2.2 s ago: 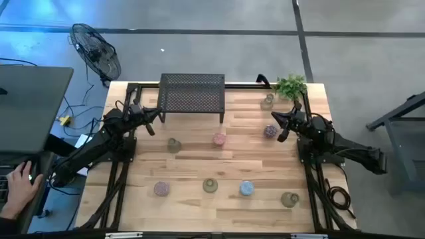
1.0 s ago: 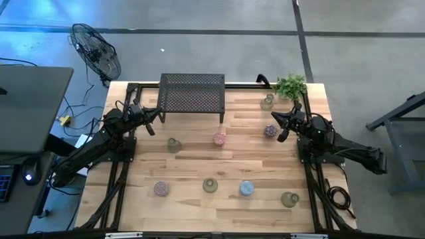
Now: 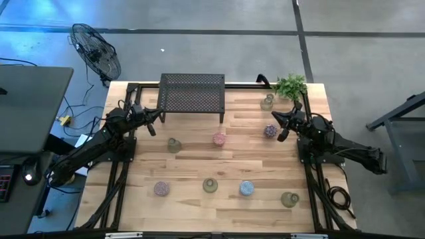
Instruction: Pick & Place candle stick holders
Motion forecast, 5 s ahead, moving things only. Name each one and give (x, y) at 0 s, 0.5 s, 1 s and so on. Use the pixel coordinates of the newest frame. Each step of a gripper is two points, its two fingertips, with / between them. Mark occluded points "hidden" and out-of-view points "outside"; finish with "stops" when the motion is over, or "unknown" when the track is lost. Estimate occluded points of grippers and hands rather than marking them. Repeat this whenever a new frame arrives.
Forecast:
glass candlestick holder: (174, 145) (174, 145) (174, 145) (174, 145) (174, 145) (174, 145) (174, 145) (174, 145) (175, 144) (177, 136) (173, 93)
robot's left gripper: (163, 110)/(163, 110) (163, 110)/(163, 111) (165, 113)/(165, 113) (167, 116)/(167, 116) (177, 129)/(177, 129) (172, 133)/(176, 139) (166, 134)/(174, 142) (168, 137)/(175, 145) (172, 140)/(177, 145) (176, 128)/(180, 134) (166, 81)/(171, 85)
robot's right gripper: (272, 112)/(272, 112) (274, 109)/(274, 109) (272, 112)/(272, 112) (268, 115)/(268, 115) (264, 115)/(264, 115) stops

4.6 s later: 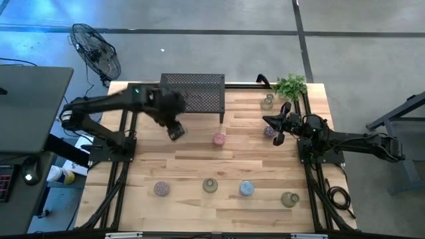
glass candlestick holder: (177, 131) (172, 84) (169, 78) stops
robot's left gripper: (176, 119)/(180, 125) (166, 76)/(172, 80) (165, 71)/(171, 74) (167, 70)/(172, 74) (167, 69)/(172, 72) (165, 69)/(172, 73) (162, 69)/(170, 73) (160, 66)/(168, 71) (167, 68)/(170, 71) (189, 113)/(190, 114) (187, 128)/(187, 129)

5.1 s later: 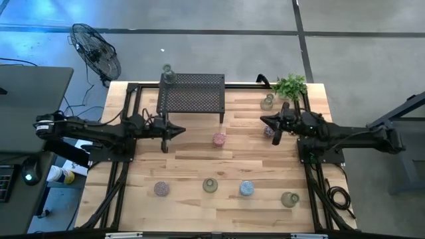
robot's right gripper: (260, 118)/(260, 118) (259, 125)/(259, 125) (246, 140)/(246, 140) (242, 144)/(242, 144) (245, 145)/(245, 145) (262, 118)/(262, 118) (266, 101)/(275, 100) (265, 97)/(275, 95) (264, 96)/(270, 95) (248, 115)/(253, 111) (217, 150)/(220, 144)

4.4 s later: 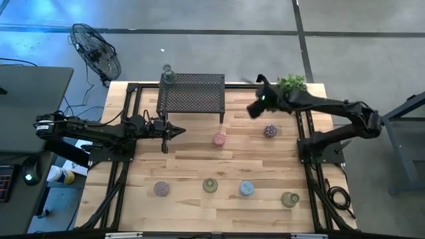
glass candlestick holder: hidden hidden hidden hidden hidden (212, 154) (213, 154) (214, 154) (215, 155) (213, 149) (202, 118)
robot's left gripper: (186, 130)/(186, 130) (186, 130)/(186, 130) (186, 129)/(186, 129) (186, 132)/(186, 132) (191, 142)/(191, 142) (200, 151)/(201, 155) (211, 148)/(214, 157) (215, 147)/(218, 156) (218, 146)/(221, 156) (218, 147)/(220, 154) (206, 121)/(209, 129)
robot's right gripper: (253, 106)/(258, 103) (222, 146)/(225, 140) (206, 155)/(207, 147) (203, 155)/(204, 144) (225, 137)/(225, 136) (237, 133)/(237, 133) stops

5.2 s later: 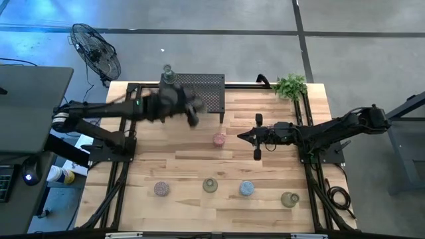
glass candlestick holder: (198, 106) (194, 96) (190, 87) (187, 78) stops
robot's left gripper: (199, 92)/(203, 98) (189, 65)/(195, 68) (186, 65)/(192, 67) (184, 64)/(191, 66) (184, 65)/(191, 67) (182, 65)/(190, 67) (181, 64)/(190, 67) (181, 59)/(190, 63) (205, 87)/(207, 90) (210, 143)/(210, 143) (206, 168)/(206, 172)

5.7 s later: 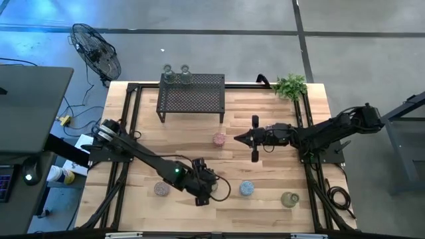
glass candlestick holder: (211, 185) (211, 185) (208, 145) (206, 105) (203, 78) (201, 76) stops
robot's left gripper: (211, 174)/(213, 190) (212, 177)/(214, 188) (213, 157)/(215, 166) (201, 82)/(206, 88) (199, 69)/(204, 73) (201, 64)/(206, 69) (200, 66)/(205, 70) stops

